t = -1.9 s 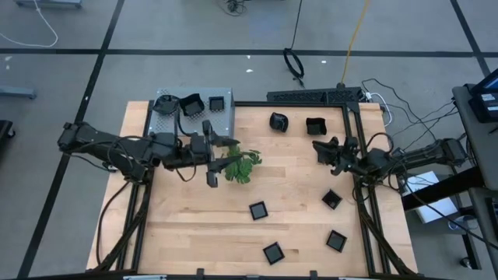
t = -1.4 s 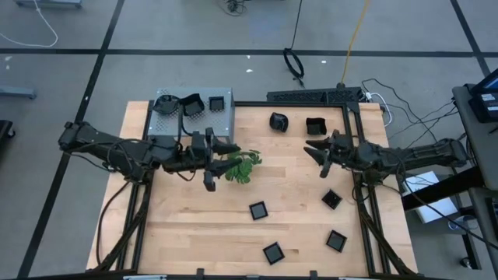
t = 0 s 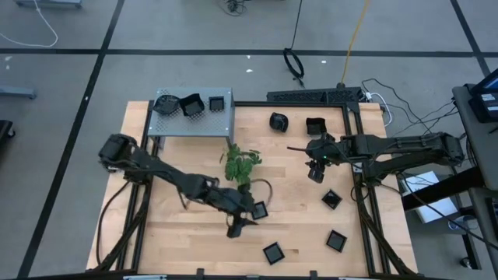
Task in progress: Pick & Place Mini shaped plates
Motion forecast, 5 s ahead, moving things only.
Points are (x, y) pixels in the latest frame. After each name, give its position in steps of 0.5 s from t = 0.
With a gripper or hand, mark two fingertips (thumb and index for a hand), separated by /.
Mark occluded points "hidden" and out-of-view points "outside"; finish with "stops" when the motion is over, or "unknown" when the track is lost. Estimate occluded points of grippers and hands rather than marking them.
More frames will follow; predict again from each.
black square mini plate: (258, 210) (258, 210) (258, 210) (258, 210) (261, 211) (258, 186) (240, 123) hidden hidden hidden hidden
robot's left gripper: (260, 214)/(258, 225) (263, 213)/(260, 223) (263, 214)/(262, 225) (256, 213)/(256, 221) (260, 223)/(260, 225) (271, 200)/(271, 200) (243, 126)/(243, 127) (226, 107)/(226, 107) (219, 103)/(219, 103) stops
robot's right gripper: (305, 162)/(308, 155) (305, 163)/(308, 155) (305, 162)/(308, 155) (304, 162)/(306, 155) (303, 162)/(306, 154) (301, 161)/(304, 154) (294, 159)/(297, 151) (291, 153)/(294, 146) (292, 146)/(296, 139) stops

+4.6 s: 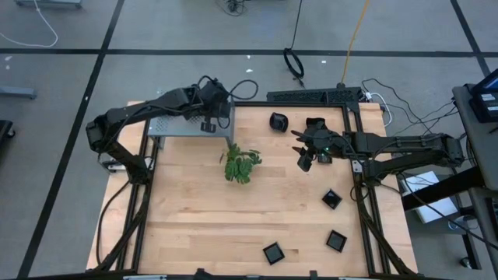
black square mini plate: (324, 156) (324, 156) (324, 156) (324, 156) (324, 156) (324, 156) (324, 156) (324, 156) (324, 156) hidden (283, 178)
robot's left gripper: (221, 107)/(221, 107) (219, 104)/(219, 104) (218, 101)/(218, 103) (218, 97)/(217, 104) (237, 106)/(239, 113) (260, 101)/(266, 109) (263, 108)/(269, 116) (263, 114)/(269, 122) (251, 105)/(257, 114) stops
robot's right gripper: (292, 146)/(296, 139) (292, 146)/(296, 139) (292, 146)/(296, 139) (292, 146)/(296, 139) (298, 143)/(304, 139) (310, 152)/(315, 147) (317, 157)/(324, 153) (315, 155)/(322, 152) (316, 156)/(321, 154) (317, 162)/(317, 162) (288, 178)/(288, 178)

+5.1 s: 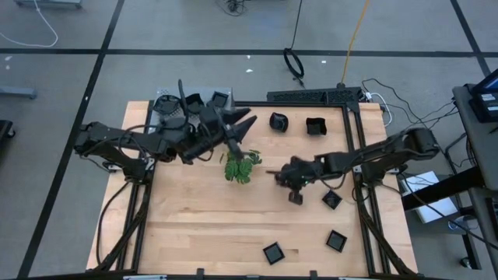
black square mini plate: (283, 178) (262, 205) (253, 205) stops
black wavy mini dish: (316, 126) (316, 126) (316, 126) (316, 126) (316, 126) (316, 126) (316, 126) (314, 128) (286, 154) (269, 182) (270, 187)
robot's left gripper: (251, 108)/(256, 116) (256, 132)/(259, 140) (256, 142)/(258, 151) (257, 144)/(259, 153) (257, 144)/(259, 153) (257, 143)/(259, 153) (257, 143)/(259, 153) (257, 139)/(260, 150) (257, 139)/(260, 149) (257, 139)/(260, 149) (258, 149)/(260, 157)
robot's right gripper: (280, 185)/(280, 185) (262, 214)/(262, 214) (254, 210)/(254, 207) (264, 190)/(263, 182) (295, 138)/(299, 132) (304, 123)/(310, 120) (303, 127)/(309, 126) (303, 132)/(303, 132) (285, 162)/(285, 162) (273, 190)/(273, 189) (273, 195)/(273, 195)

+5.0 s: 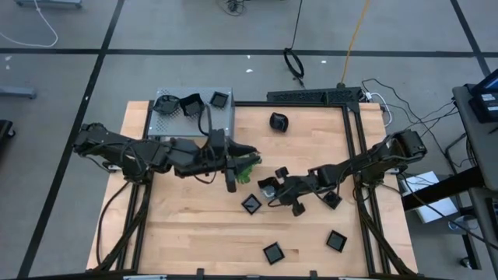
robot's left gripper: (258, 149)/(260, 157) (255, 169)/(256, 178) (260, 203)/(262, 212) (254, 221)/(251, 228) (247, 203)/(242, 209) (248, 200)/(243, 206) (250, 206)/(245, 211) (252, 214)/(248, 222) (249, 210)/(246, 217) (249, 212)/(247, 216) (257, 217)/(257, 217)
robot's right gripper: (273, 195)/(273, 195) (270, 197)/(268, 190) (287, 171)/(287, 163) (302, 159)/(303, 151) (302, 159)/(303, 152) (303, 153)/(305, 145) (303, 153)/(305, 146) (299, 157)/(301, 150) (298, 157)/(301, 150) (298, 157)/(301, 149) (302, 153)/(305, 146)

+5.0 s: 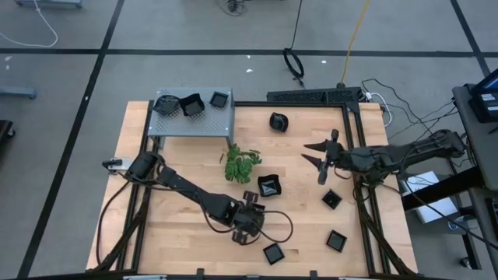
black square mini plate: (254, 212) (268, 191) (246, 117) (226, 100) (218, 94) (219, 99) stops
human hand: outside outside outside outside (176, 278)/(180, 275) (179, 278)/(184, 276) (180, 278)/(184, 274) (182, 278)/(185, 272) (181, 278)/(185, 270) (180, 278)/(184, 268) (181, 276)/(183, 265)
robot's left gripper: (257, 217)/(257, 217) (274, 196)/(274, 197) (252, 121)/(253, 121) (228, 106)/(228, 107) (219, 101)/(219, 101) (220, 106)/(220, 107) (223, 102)/(223, 102) (219, 105)/(219, 106) (219, 103)/(219, 104) (219, 103)/(219, 105) (221, 99)/(220, 104)
robot's right gripper: (302, 153)/(305, 146) (314, 146)/(316, 139) stops

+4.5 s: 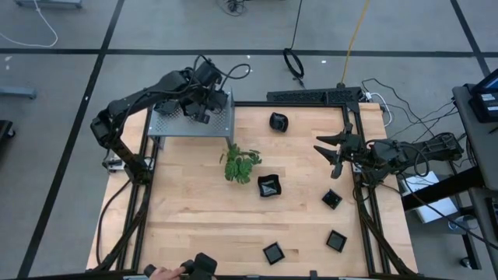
black wavy mini dish: (269, 185) (269, 185) (269, 185) (269, 185) (269, 185) (269, 185) (270, 186) (270, 188) (270, 181) (265, 144) (250, 111)
robot's left gripper: (219, 103)/(219, 105) (221, 99)/(220, 104) (219, 94)/(218, 102) (230, 95)/(229, 104) (250, 118)/(250, 127) (266, 146)/(266, 154) (274, 186)/(275, 195) (274, 193)/(275, 201) (277, 203)/(277, 203) (292, 182)/(292, 182) (256, 118)/(256, 118)

